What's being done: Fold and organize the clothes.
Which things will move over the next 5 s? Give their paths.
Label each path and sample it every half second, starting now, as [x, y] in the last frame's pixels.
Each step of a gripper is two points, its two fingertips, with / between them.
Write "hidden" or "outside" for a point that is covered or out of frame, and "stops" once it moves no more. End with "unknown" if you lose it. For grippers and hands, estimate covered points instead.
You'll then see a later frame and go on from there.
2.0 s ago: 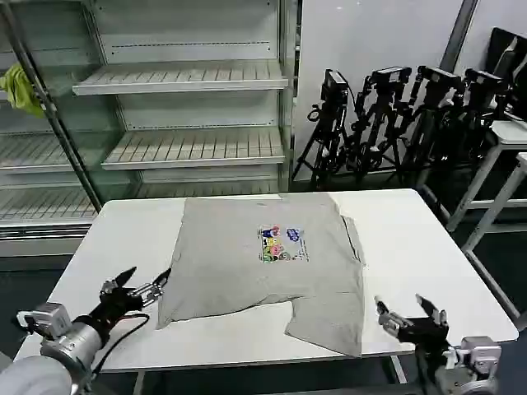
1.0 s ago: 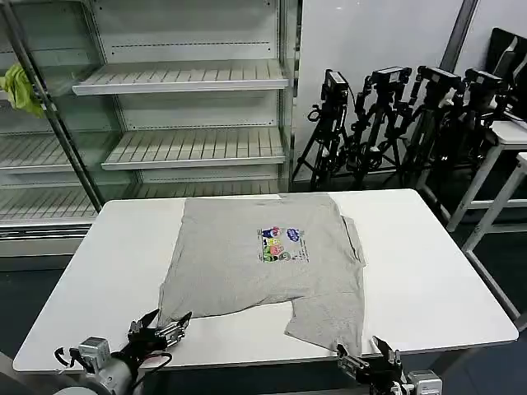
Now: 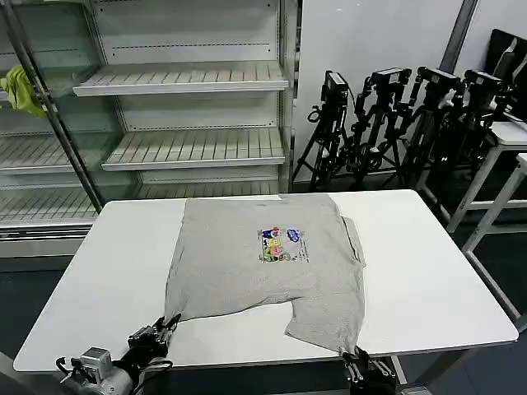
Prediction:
gray printed T-shirt: [270, 263] [270, 263] [268, 267] [268, 266] [268, 257] [267, 247] [266, 239] stops
robot's left gripper: [174, 316]/[177, 316] [174, 316]/[175, 316] [165, 320]/[167, 320] [165, 308]/[166, 309] [165, 285]/[167, 286] [167, 261]/[168, 261] [172, 246]/[173, 246] [179, 239]/[180, 240] [165, 237]/[190, 241] [155, 233]/[181, 238] [162, 254]/[188, 259]
robot's right gripper: [349, 350]/[349, 350] [352, 344]/[352, 344] [365, 338]/[365, 338] [369, 312]/[369, 312] [371, 279]/[371, 279] [368, 242]/[368, 242] [352, 217]/[352, 217] [345, 213]/[345, 213] [332, 222]/[358, 213] [350, 225]/[377, 217] [343, 253]/[371, 245]

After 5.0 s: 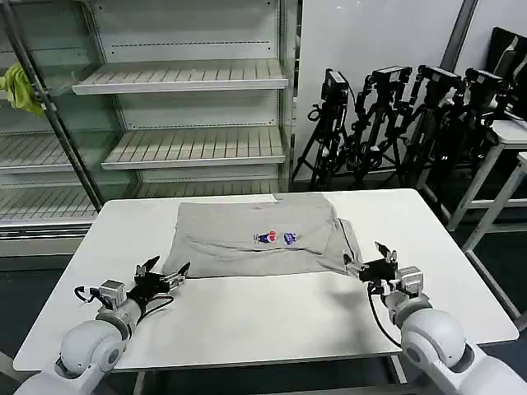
gray printed T-shirt: [263, 237] [263, 237] [263, 237] [263, 237] [265, 240] [266, 247] [267, 261] [271, 275] stops
robot's left gripper: [162, 254]/[188, 259] [164, 263]/[190, 268] [164, 267]/[190, 271] [176, 270]/[177, 270] [173, 273]/[174, 273] [167, 281]/[169, 281] [159, 305]/[161, 305] [152, 329]/[154, 330] [140, 323]/[170, 336] [142, 304]/[173, 317] [143, 262]/[172, 271]
robot's right gripper: [343, 253]/[371, 245] [343, 261]/[370, 255] [347, 265]/[350, 265] [349, 268]/[349, 268] [352, 270]/[352, 270] [358, 275]/[358, 275] [367, 304]/[367, 304] [380, 309]/[380, 309] [370, 308]/[399, 293] [373, 279]/[404, 266] [359, 219]/[386, 210]

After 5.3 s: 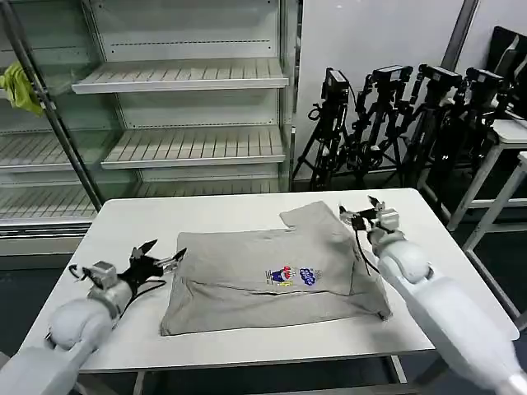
robot's left gripper: [159, 239]/[184, 246] [177, 223]/[200, 230] [182, 224]/[203, 231] [189, 231]/[196, 233] [174, 228]/[196, 235] [186, 233]/[187, 233] [185, 234]/[186, 235] [181, 234]/[182, 234] [179, 229]/[180, 229] [174, 234]/[175, 234] [179, 257]/[180, 258]
robot's right gripper: [338, 200]/[362, 193] [312, 207]/[334, 203] [306, 209]/[327, 204] [305, 209]/[326, 205] [305, 211]/[326, 206] [311, 210]/[319, 208] [316, 210]/[316, 210] [320, 207]/[320, 207] [320, 190]/[320, 190] [327, 196]/[327, 196] [347, 218]/[347, 218]

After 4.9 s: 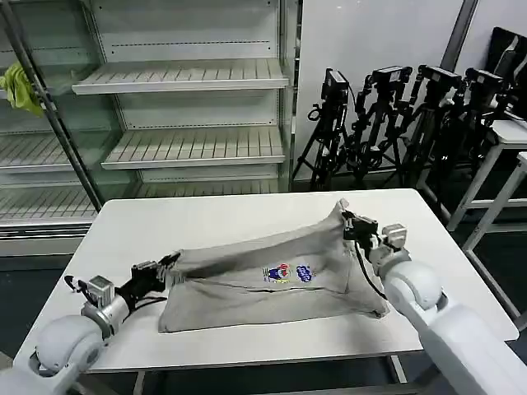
gray printed T-shirt: [275, 278] [276, 286] [278, 292] [278, 292] [278, 292] [278, 292] [278, 292] [278, 292] [275, 292] [253, 293] [203, 290]
robot's left gripper: [177, 250]/[178, 250] [180, 266]/[181, 267] [170, 267]/[195, 280] [156, 264]/[182, 278] [148, 270]/[176, 278] [165, 286]/[190, 290] [170, 295]/[196, 298] [181, 293]/[188, 293] [185, 294]/[186, 294] [164, 292]/[166, 292] [113, 274]/[114, 274]
robot's right gripper: [343, 211]/[343, 211] [347, 242]/[347, 242] [334, 258]/[359, 248] [345, 251]/[371, 241] [355, 222]/[385, 212] [365, 201]/[398, 192] [367, 199]/[402, 189] [367, 203]/[403, 193] [366, 207]/[402, 197] [361, 204]/[396, 194] [349, 204]/[383, 194]

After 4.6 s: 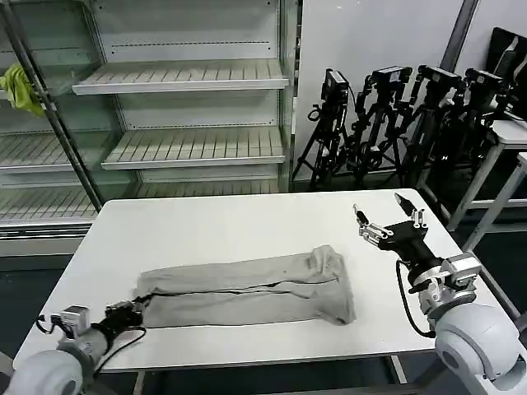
gray printed T-shirt: [245, 293] [193, 289] [198, 287] [204, 287] [214, 289] [219, 287] stops
robot's left gripper: [155, 291]/[157, 291] [103, 268]/[105, 268] [87, 233]/[89, 234] [144, 256]/[146, 257] [183, 265]/[184, 265] [217, 253]/[218, 254] [233, 254]/[235, 255] [227, 250]/[253, 262] [198, 245]/[224, 254] [172, 261]/[198, 266] [174, 275]/[195, 278]
robot's right gripper: [357, 204]/[392, 194] [349, 204]/[383, 194] [351, 206]/[385, 196] [351, 211]/[384, 201] [346, 216]/[379, 205] [355, 213]/[390, 201] [358, 213]/[392, 202] [357, 214]/[392, 203] [354, 212]/[389, 201] [355, 209]/[391, 197] [361, 208]/[398, 196]

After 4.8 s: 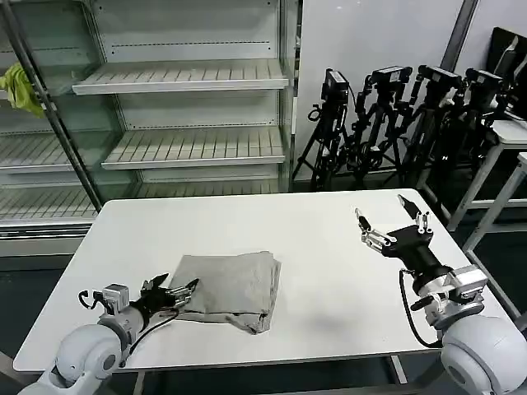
gray printed T-shirt: [221, 290] [219, 290] [218, 290] [206, 287] [142, 269] [89, 248] [112, 256] [153, 265] [190, 266] [201, 267] [201, 267]
robot's left gripper: [170, 270]/[196, 273] [187, 281]/[188, 281] [189, 278]/[191, 279] [178, 273]/[179, 273] [117, 253]/[118, 253] [45, 212]/[47, 212] [120, 251]/[122, 252] [183, 256]/[185, 257] [213, 240]/[239, 252] [219, 218]/[247, 230] [152, 211]/[185, 221]
robot's right gripper: [360, 208]/[396, 196] [363, 208]/[401, 196] [363, 208]/[400, 196] [360, 206]/[397, 193] [355, 203]/[391, 190] [359, 201]/[395, 189] [366, 203]/[403, 192] [367, 209]/[404, 199] [364, 216]/[400, 204] [351, 225]/[384, 216] [294, 253]/[323, 246]

